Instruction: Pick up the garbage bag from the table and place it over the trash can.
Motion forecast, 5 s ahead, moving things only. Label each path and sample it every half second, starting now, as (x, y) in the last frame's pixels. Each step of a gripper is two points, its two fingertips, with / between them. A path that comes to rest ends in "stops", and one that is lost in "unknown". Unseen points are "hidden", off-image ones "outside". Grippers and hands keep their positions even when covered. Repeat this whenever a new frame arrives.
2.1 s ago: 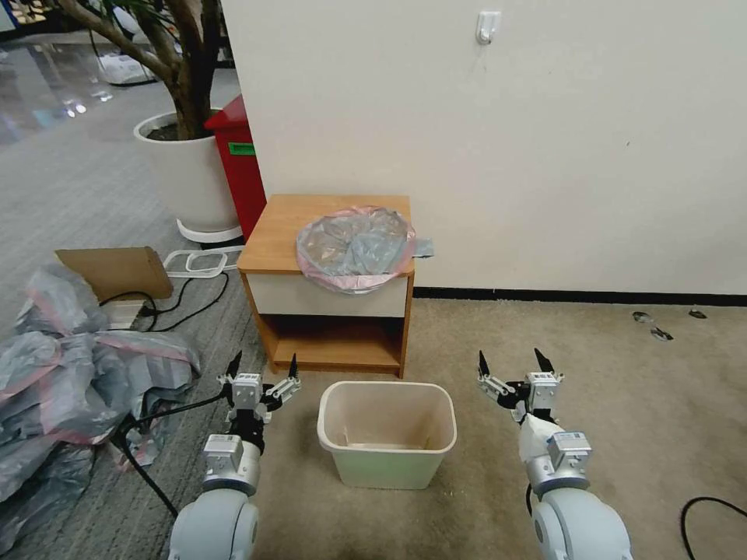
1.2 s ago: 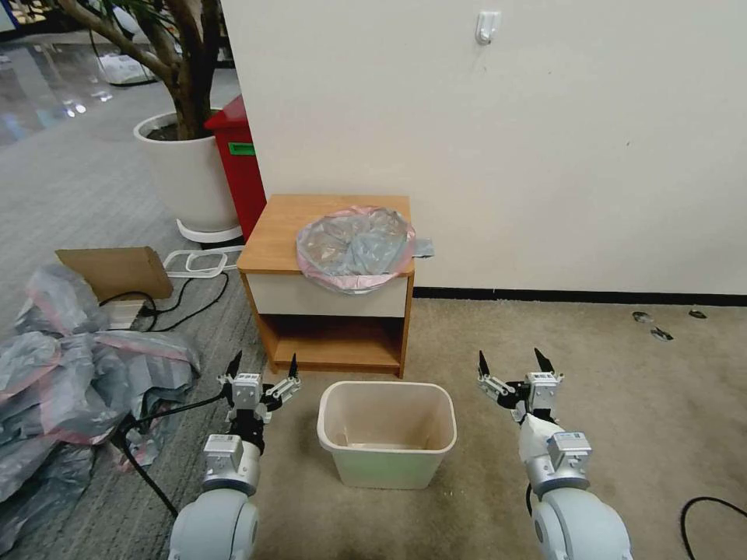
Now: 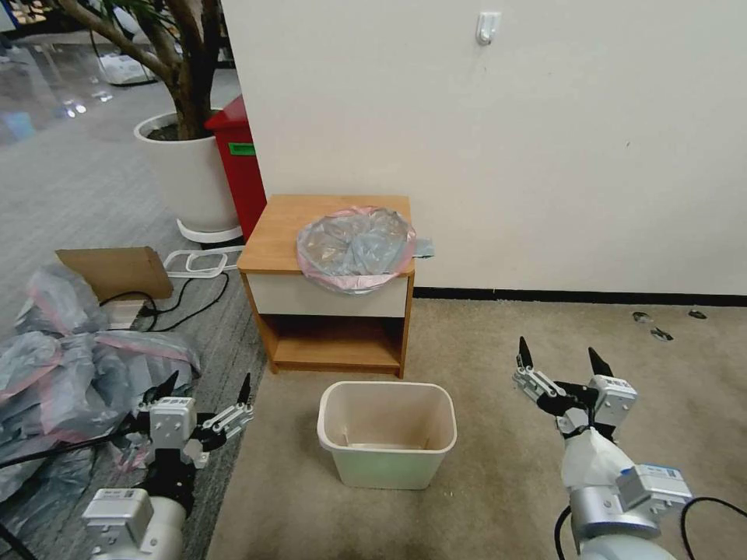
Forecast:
gray garbage bag with pink rim: (357, 248) (357, 248) (357, 248) (357, 248) (358, 248) (358, 248) (352, 304) (346, 360) (350, 396) (354, 405) (354, 404)
robot's left gripper: (179, 371)/(250, 372) (172, 376)/(242, 376) (167, 387)/(238, 386) (162, 392)/(233, 387) (160, 393)/(231, 389) (159, 392)/(231, 388) (165, 387)/(237, 386) (171, 378)/(242, 379) (174, 367)/(245, 368) (178, 357)/(248, 359) (213, 353)/(276, 362)
robot's right gripper: (591, 351)/(524, 340) (542, 332)/(503, 311) (469, 278)/(463, 245) (440, 271)/(434, 238) (428, 258)/(424, 241) (425, 246)/(425, 245) (424, 255)/(424, 255) (400, 310)/(400, 310) (415, 375)/(415, 374) (433, 402)/(426, 394) (470, 404)/(444, 377)

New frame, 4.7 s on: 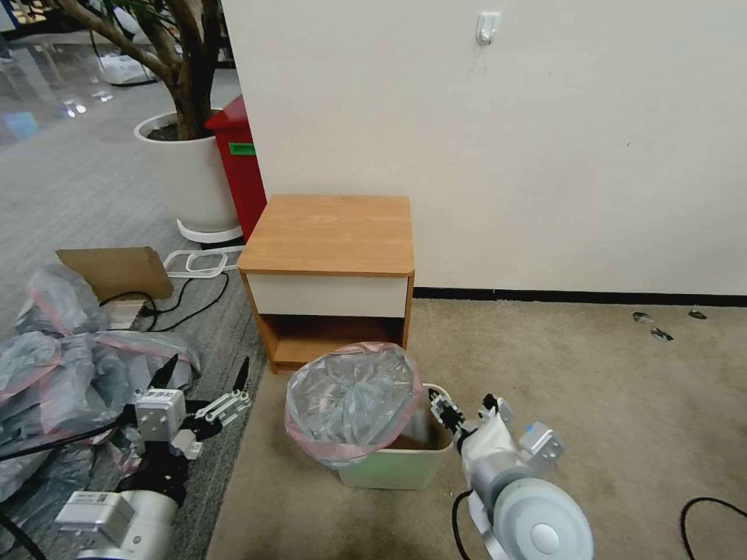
gray garbage bag with pink rim: (354, 405) (354, 404) (355, 404) (358, 404) (361, 404) (363, 400) (365, 396) (366, 389) (368, 380) (368, 373) (368, 372)
pale green trash can: (386, 434) (386, 434) (386, 434) (386, 434) (386, 434) (386, 430) (385, 424) (387, 414) (389, 401) (391, 388) (391, 390)
robot's left gripper: (180, 356)/(249, 358) (233, 352)/(291, 361) (278, 377)/(327, 381) (307, 385)/(338, 389) (308, 399)/(338, 403) (315, 403)/(342, 407) (325, 400)/(335, 400) (331, 368)/(335, 368) (336, 361)/(339, 361) stops
robot's right gripper: (447, 407)/(433, 391) (475, 400)/(444, 367) (482, 398)/(449, 365) (492, 398)/(459, 364) (482, 402)/(450, 368) (485, 404)/(452, 371) (481, 397)/(445, 367) (437, 387)/(392, 380) (445, 381)/(400, 371) (424, 365)/(391, 363) (413, 357)/(399, 357)

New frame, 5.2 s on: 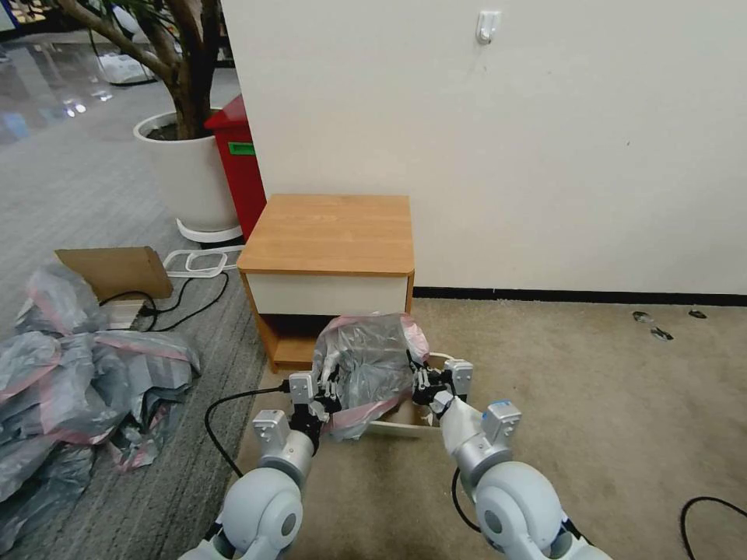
gray garbage bag with pink rim: (368, 372) (381, 363) (392, 366) (398, 372) (395, 369) (386, 364) (369, 359) (375, 357) stops
pale green trash can: (391, 393) (397, 406) (397, 402) (394, 393) (389, 385) (378, 382) (362, 367) (364, 366) (368, 364) stops
robot's left gripper: (335, 365)/(338, 365) (338, 374)/(342, 374) (334, 367)/(337, 367) (335, 364)/(338, 363) (330, 359)/(332, 358) (320, 357)/(323, 357) (304, 350)/(308, 349) (309, 344)/(312, 344) (314, 339)/(317, 339) (317, 342)/(320, 342) (314, 347)/(317, 346)
robot's right gripper: (411, 352)/(410, 352) (435, 310)/(435, 310) (469, 337)/(469, 337) (476, 363)/(475, 363) (482, 371)/(476, 369) (500, 360)/(472, 348) (452, 361)/(419, 330) (417, 382)/(393, 341) (417, 388)/(391, 351) (408, 372)/(396, 357) (399, 372)/(398, 372)

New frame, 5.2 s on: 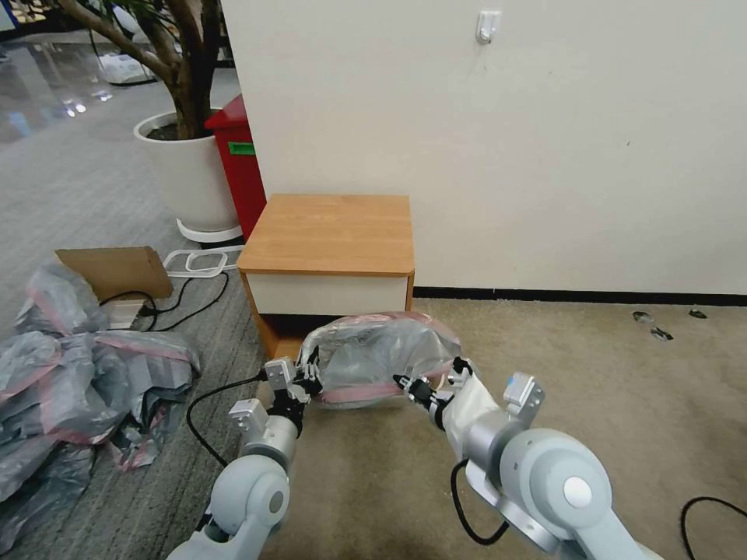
robot's right gripper: (397, 379)/(397, 379) (409, 399)/(409, 399) (426, 402)/(419, 398) (479, 349)/(449, 341) (468, 331)/(430, 316) (457, 325)/(438, 316) (447, 320)/(447, 320) (461, 327)/(461, 327) (454, 347)/(454, 347) (452, 348)/(452, 347) (446, 347)/(446, 347)

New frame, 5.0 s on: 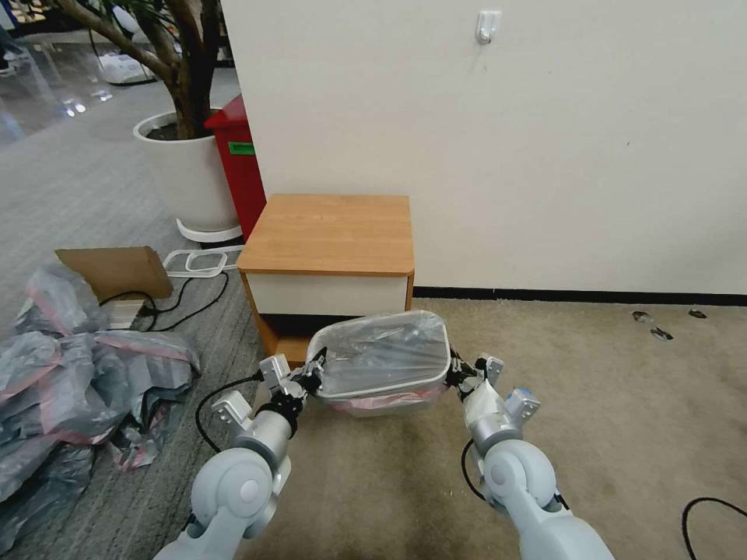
gray garbage bag with pink rim: (381, 362) (384, 363) (383, 367) (377, 363) (373, 380) (377, 382) (380, 379) (389, 378) (398, 377) (405, 378) (410, 380)
pale green trash can: (379, 362) (383, 363) (383, 367) (376, 363) (372, 380) (377, 382) (380, 379) (389, 378) (398, 377) (405, 378) (410, 380)
robot's left gripper: (326, 350)/(329, 349) (325, 347)/(328, 345) (324, 348)/(327, 346) (313, 351)/(315, 350) (317, 358)/(320, 358) (321, 344)/(325, 344) (324, 342)/(328, 342) (333, 334)/(336, 334) (338, 328)/(341, 329) (346, 328)/(349, 328) (349, 326)/(353, 326)
robot's right gripper: (446, 347)/(446, 347) (450, 351)/(450, 351) (452, 355)/(452, 355) (484, 348)/(467, 339) (408, 305)/(374, 330) (343, 362)/(337, 374) (352, 366)/(352, 366) (356, 363)/(356, 363) (364, 358)/(364, 359) (367, 360)/(367, 360) (368, 363)/(368, 363)

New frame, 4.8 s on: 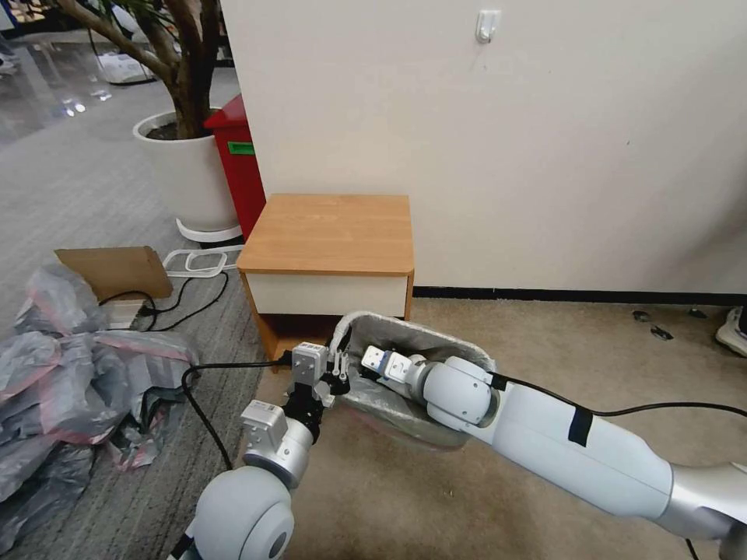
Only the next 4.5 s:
gray garbage bag with pink rim: (409, 379) (413, 382) (407, 382) (399, 386) (392, 397) (394, 429) (402, 453) (402, 442) stops
pale green trash can: (409, 379) (413, 382) (407, 382) (399, 386) (392, 397) (394, 429) (400, 453) (402, 443) stops
robot's left gripper: (347, 327)/(351, 327) (351, 325)/(354, 326) (346, 330)/(349, 330) (336, 340)/(340, 341) (331, 362)/(334, 362) (333, 410)/(336, 409) (339, 432)/(342, 432) (323, 413)/(351, 408) (246, 365)/(302, 369) (199, 365)/(261, 376)
robot's right gripper: (368, 362)/(368, 362) (369, 363)/(369, 363) (366, 364)/(366, 364) (366, 371)/(366, 371) (377, 374)/(377, 374) (455, 310)/(445, 312) (540, 338)/(498, 337) (553, 345)/(495, 342) (566, 369)/(509, 364) (582, 387)/(523, 380)

